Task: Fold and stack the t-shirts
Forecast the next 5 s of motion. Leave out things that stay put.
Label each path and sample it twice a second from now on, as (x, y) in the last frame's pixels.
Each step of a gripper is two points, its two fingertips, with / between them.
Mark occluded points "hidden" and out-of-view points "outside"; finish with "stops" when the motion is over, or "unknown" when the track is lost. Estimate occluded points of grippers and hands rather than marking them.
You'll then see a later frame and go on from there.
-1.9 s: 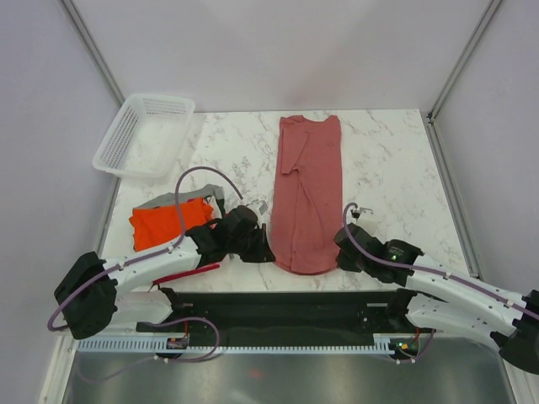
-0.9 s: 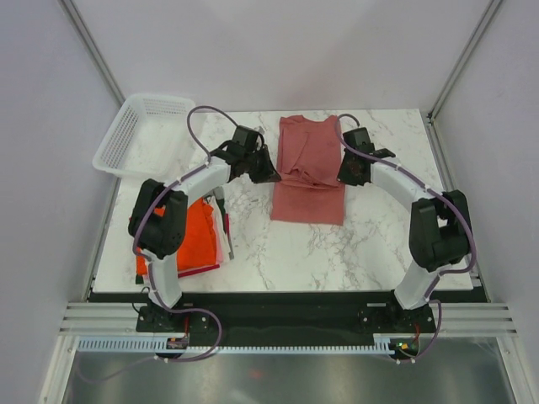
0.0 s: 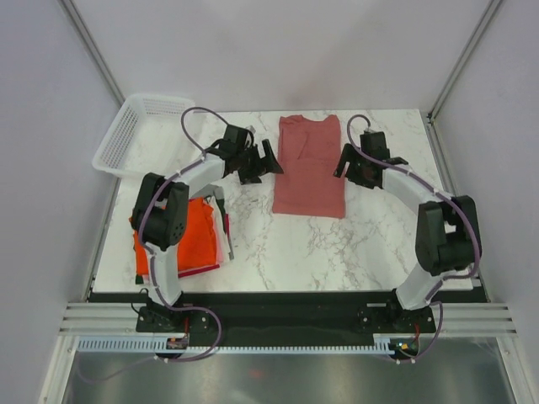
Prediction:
dusty pink t-shirt: (310, 167) (310, 167) (310, 167) (310, 167) (310, 167) (308, 180) (307, 194) (309, 192) (309, 183) stops
robot's left gripper: (262, 180)/(283, 172) (259, 211)/(279, 206) (263, 216)/(280, 213) (270, 214)/(280, 212) (277, 211)/(277, 211) (272, 222)/(272, 222) (269, 232)/(269, 232) (274, 196)/(274, 196) (273, 161)/(275, 161) (261, 166)/(279, 156) (262, 171)/(281, 162)
robot's right gripper: (335, 174)/(356, 181) (342, 208)/(353, 211) (339, 215)/(348, 217) (340, 215)/(343, 215) (340, 214)/(340, 214) (347, 214)/(347, 214) (353, 219)/(353, 219) (351, 187)/(351, 187) (341, 152)/(342, 153) (332, 155)/(350, 163) (331, 150)/(349, 159)

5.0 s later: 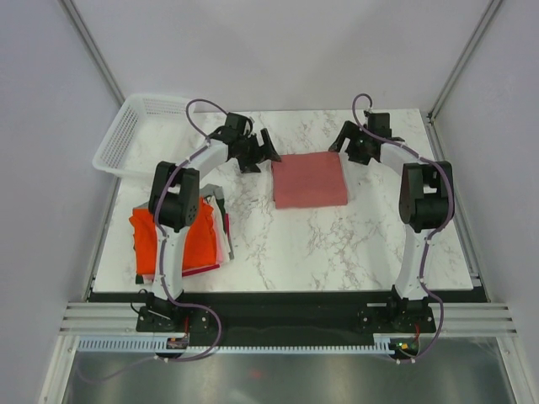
dusty pink t-shirt: (309, 180) (309, 180) (310, 178) (306, 178) (291, 183) (254, 205) (214, 230) (185, 240) (174, 244) (175, 242) (175, 239)
robot's left gripper: (261, 171)/(281, 162) (268, 171)/(285, 163) (276, 170)/(289, 164) (283, 166)/(283, 166) (269, 165)/(269, 165) (224, 182)/(224, 182) (179, 214)/(179, 214) (141, 231)/(141, 231) (126, 232)/(126, 232) (133, 225)/(133, 225) (138, 219)/(139, 218)
robot's right gripper: (331, 150)/(349, 158) (327, 153)/(342, 161) (324, 157)/(337, 163) (322, 161)/(322, 161) (315, 161)/(315, 161) (281, 182)/(281, 182) (235, 217)/(235, 217) (205, 223)/(205, 223) (189, 226)/(189, 226) (189, 227)/(189, 227) (192, 205)/(194, 205)

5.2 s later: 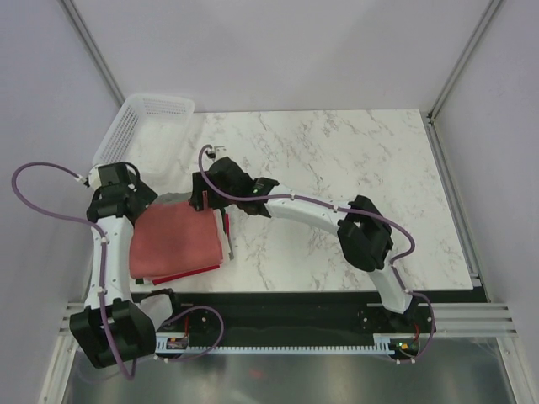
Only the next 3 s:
robot's left gripper: (125, 222)/(147, 199) (116, 209)/(138, 184) (149, 220)/(165, 196) (151, 227)/(163, 201) (151, 186)/(168, 165) (249, 195)/(275, 194) (248, 221)/(271, 229)
robot's right gripper: (192, 202)/(213, 197) (205, 193)/(217, 189) (181, 216)/(181, 216) (199, 215)/(201, 216) (249, 172)/(264, 174) (350, 191)/(376, 197) (354, 212)/(379, 217)

